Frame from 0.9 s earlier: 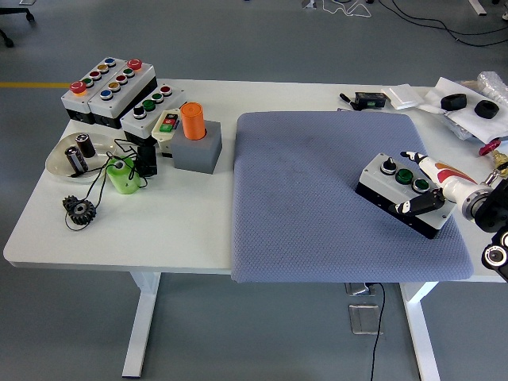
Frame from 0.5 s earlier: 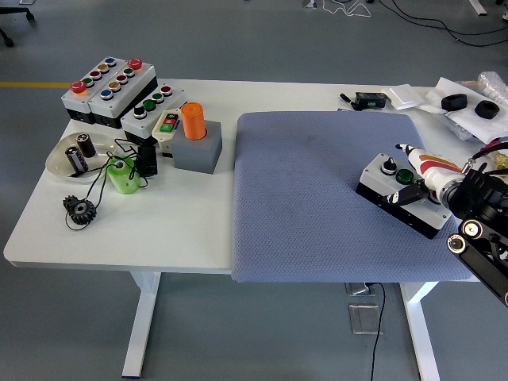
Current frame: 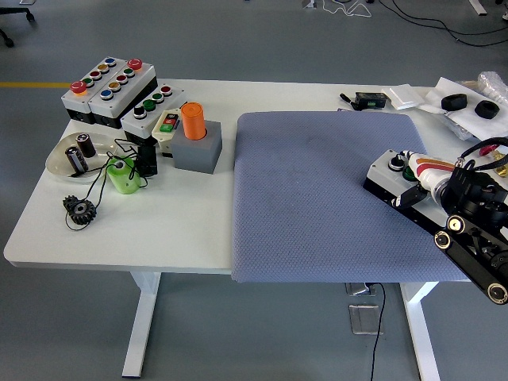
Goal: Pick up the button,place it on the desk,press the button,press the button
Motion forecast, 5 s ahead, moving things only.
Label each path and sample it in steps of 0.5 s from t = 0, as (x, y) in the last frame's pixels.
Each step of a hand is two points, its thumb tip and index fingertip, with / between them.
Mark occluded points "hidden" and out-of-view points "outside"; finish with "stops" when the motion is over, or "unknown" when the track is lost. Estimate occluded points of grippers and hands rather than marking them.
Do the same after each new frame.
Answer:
white four-button control box: (414, 193) (425, 194) (388, 167) (345, 190) (335, 210) (340, 213) stops
white five-fingered robot hand: (393, 204)/(399, 155) (406, 206)/(414, 157) (368, 186)/(372, 131) (333, 212)/(318, 159) (327, 233)/(303, 184) (330, 235)/(314, 185) (331, 234)/(314, 181) (335, 230)/(317, 175) (361, 189)/(359, 128) (372, 200)/(377, 172) (368, 212)/(373, 195)

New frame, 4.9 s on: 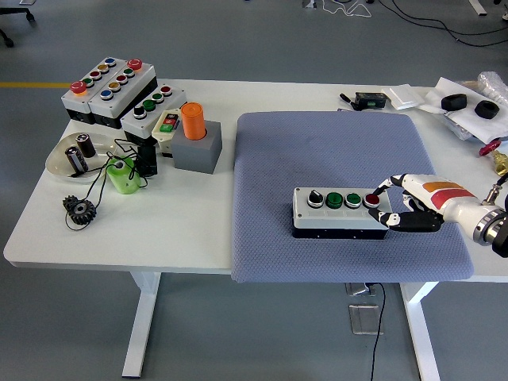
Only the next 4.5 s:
white five-fingered robot hand: (369, 211)/(374, 194) (365, 213)/(371, 196) (359, 213)/(366, 194) (348, 212)/(354, 193) (349, 215)/(354, 198) (403, 167)/(396, 161) (478, 145)/(456, 128) (501, 147)/(477, 124) (506, 150)/(486, 126) (506, 152)/(490, 127)

